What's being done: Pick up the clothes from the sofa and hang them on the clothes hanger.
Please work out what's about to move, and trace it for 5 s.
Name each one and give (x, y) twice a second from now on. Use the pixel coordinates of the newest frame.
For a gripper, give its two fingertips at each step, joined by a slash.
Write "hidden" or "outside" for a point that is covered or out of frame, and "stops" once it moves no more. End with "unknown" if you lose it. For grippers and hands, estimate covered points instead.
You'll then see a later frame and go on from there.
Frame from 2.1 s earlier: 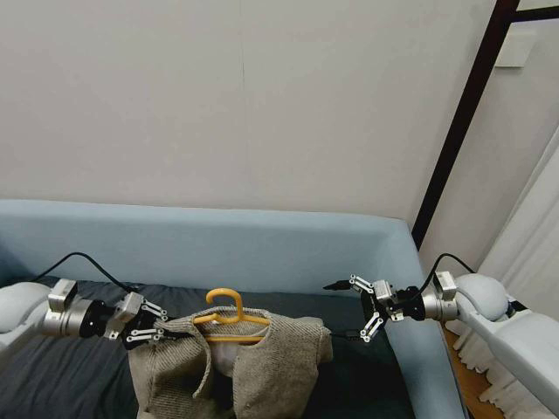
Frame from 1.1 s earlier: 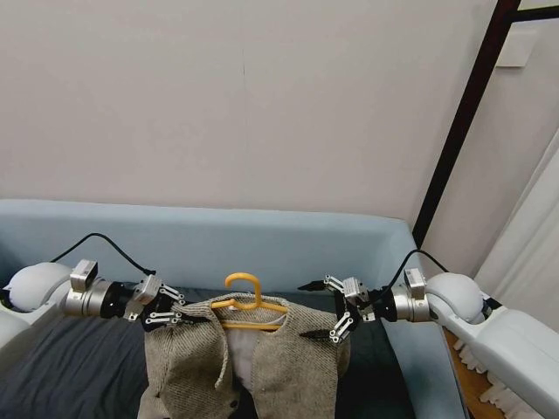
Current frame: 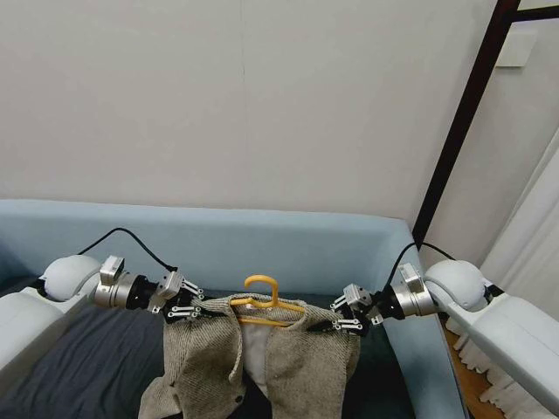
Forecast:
beige knit jacket: (255, 363) (264, 332) (297, 301) (298, 300) (299, 299) (302, 296) (309, 300) (312, 309) (308, 308) (302, 306) (305, 296)
yellow plastic hanger: (265, 309) (282, 270) (302, 233) (302, 232) (301, 231) (300, 230) (307, 231) (302, 245) (299, 245) (297, 241) (304, 226)
robot's left gripper: (225, 309)/(225, 312) (212, 257)/(212, 278) (178, 192)/(198, 215) (208, 260)/(241, 272) (243, 275)/(270, 284) (247, 272)/(257, 275) (243, 251)/(243, 251) (254, 231)/(254, 231) (277, 229)/(277, 229) (279, 270)/(279, 270) (256, 259)/(261, 263)
robot's right gripper: (310, 325)/(311, 327) (326, 300)/(326, 301) (343, 272)/(343, 273) (344, 266)/(343, 267) (338, 271)/(338, 272) (335, 272)/(334, 273) (345, 267)/(344, 268) (336, 286)/(335, 287) (334, 297)/(333, 297) (325, 283)/(325, 284) (330, 276)/(329, 277)

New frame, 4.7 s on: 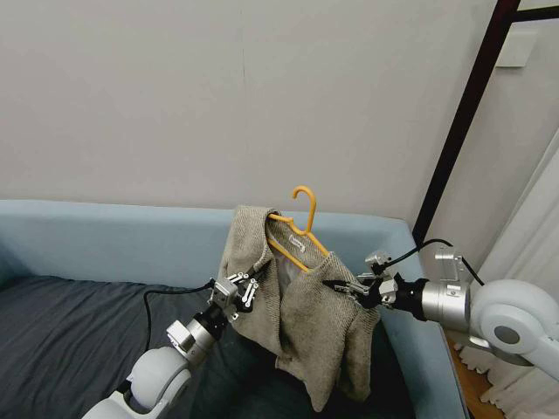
beige knit jacket: (302, 300) (307, 293) (356, 266) (400, 252) (444, 237) (487, 223) (469, 174) (478, 161) (467, 158) (471, 166) (459, 157)
yellow plastic hanger: (300, 234) (307, 220) (368, 182) (416, 158) (464, 135) (513, 112) (516, 62) (525, 40) (525, 43) (525, 53) (517, 54)
robot's left gripper: (272, 265)/(272, 265) (250, 267)/(264, 275) (217, 289)/(249, 299) (213, 290)/(247, 297) (216, 285)/(249, 293) (217, 287)/(250, 294) (208, 287)/(241, 293) (206, 286)/(240, 291) (202, 286)/(236, 289) (201, 288)/(235, 292) (191, 285)/(227, 287)
robot's right gripper: (326, 281)/(325, 281) (334, 270)/(333, 270) (392, 233)/(390, 233) (490, 190)/(488, 190) outside (532, 165)/(531, 165) (504, 101)/(502, 101) (519, 81)/(518, 81) (489, 95)/(488, 95) (506, 97)/(482, 94) (460, 103)/(419, 108)

